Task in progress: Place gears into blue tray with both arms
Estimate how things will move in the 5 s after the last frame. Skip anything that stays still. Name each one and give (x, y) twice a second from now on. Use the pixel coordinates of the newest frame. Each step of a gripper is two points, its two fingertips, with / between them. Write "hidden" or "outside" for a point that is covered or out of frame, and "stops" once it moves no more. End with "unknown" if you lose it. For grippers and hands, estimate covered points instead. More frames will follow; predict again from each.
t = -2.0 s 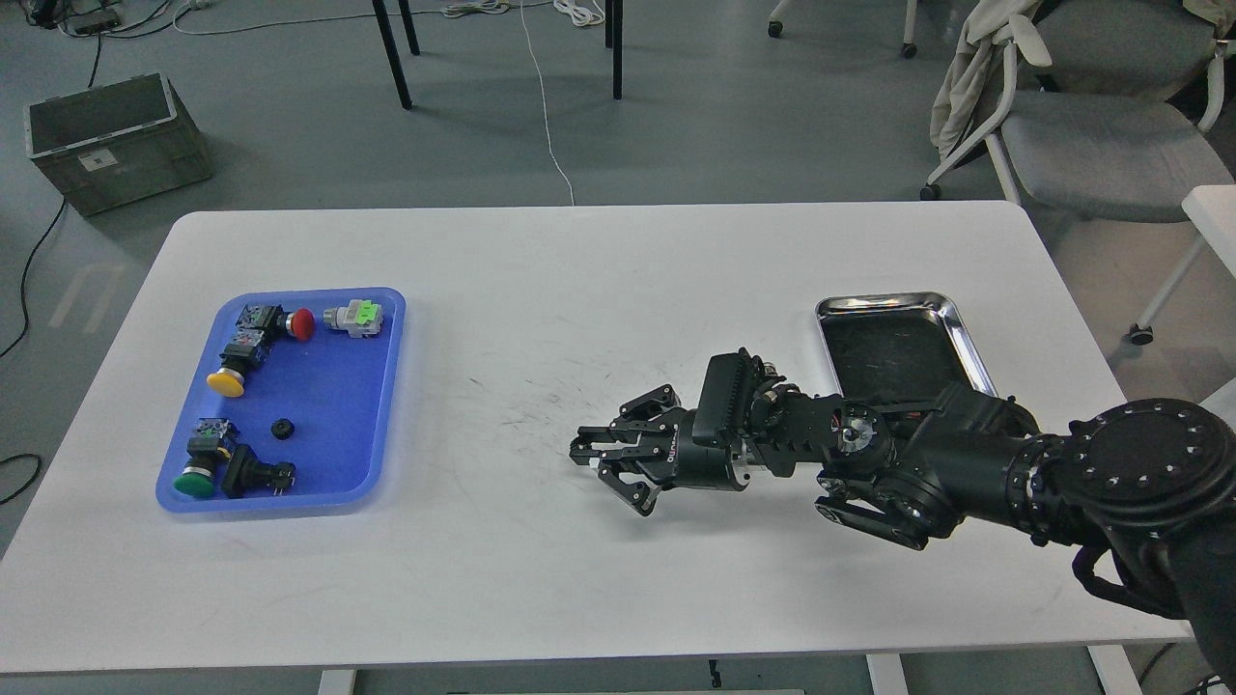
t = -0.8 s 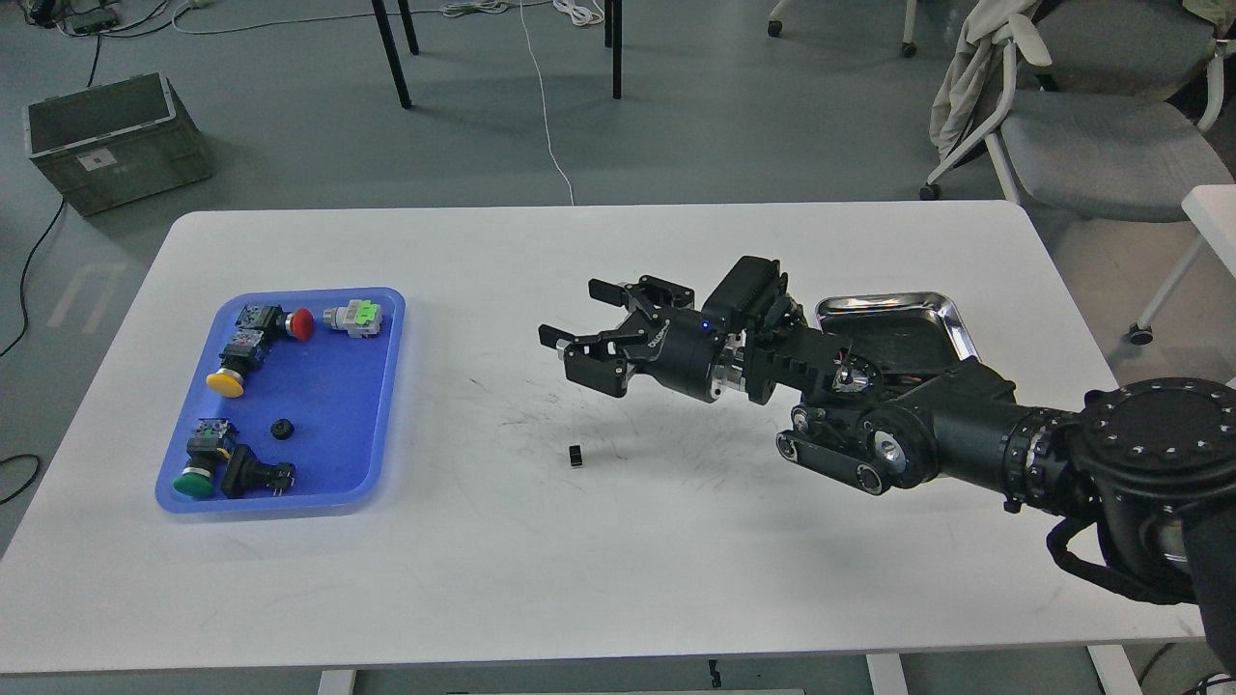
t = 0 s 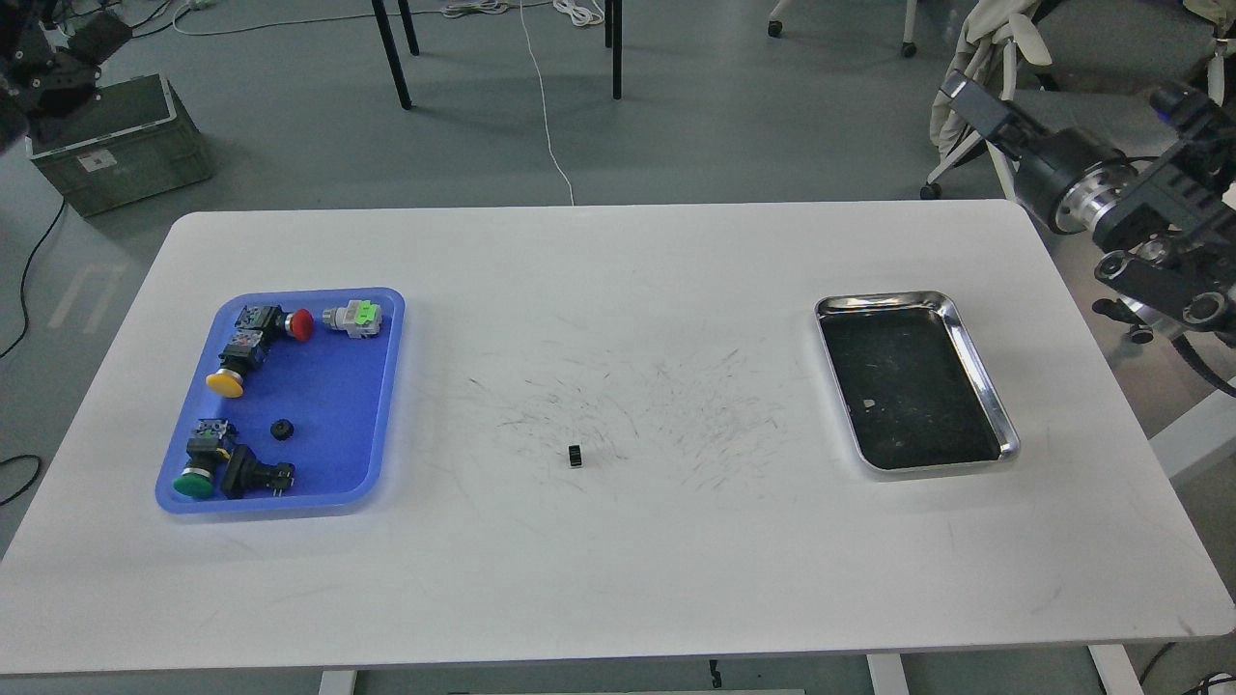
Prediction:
robot's left gripper: outside/(119, 19) (297, 159)/(274, 199) (377, 304)/(336, 305) (473, 408)/(436, 352) (535, 397)/(500, 330) (578, 425)/(549, 357) (619, 421)/(592, 359) (619, 443)/(592, 388) (614, 459)/(592, 413) (605, 467)/(585, 427) (598, 470)/(583, 442)
robot's right gripper: (954, 84)/(1000, 117) (1085, 182)/(1112, 237) (1159, 196)/(1172, 262) (1162, 198)/(1171, 266) (1167, 194)/(1178, 262) (1173, 197)/(1185, 264) (1189, 191)/(1201, 259) (1191, 185)/(1205, 253) (1184, 186)/(1199, 253) stops

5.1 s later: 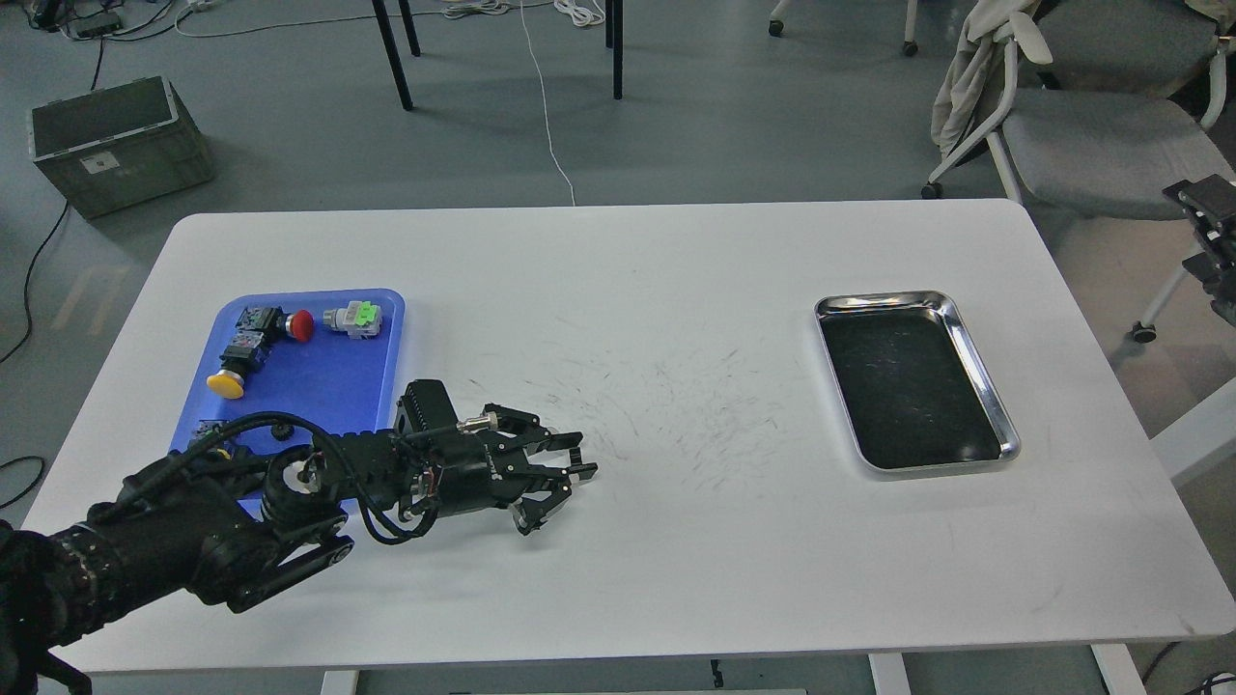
small black gear: (575, 456) (515, 413) (433, 356) (350, 298) (324, 341) (317, 360) (308, 376) (299, 398) stops
robot's left gripper: (597, 469)/(585, 446) (589, 460)/(584, 450) (513, 362)/(509, 354) (368, 300)/(362, 293) (342, 345)/(335, 337) (341, 367)/(328, 353) (336, 368)/(312, 343) (318, 305)/(276, 286) (226, 101)/(187, 125) outside/(129, 46) outside/(171, 51)
robot's right gripper: (1181, 192)/(1198, 258) (1182, 196)/(1199, 261) (1176, 194)/(1194, 259) (1168, 191)/(1185, 256) (1168, 193)/(1186, 257) (1167, 193)/(1185, 257) (1168, 192)/(1186, 256) (1169, 191)/(1187, 256) (1196, 183)/(1212, 250) outside outside/(1204, 189)

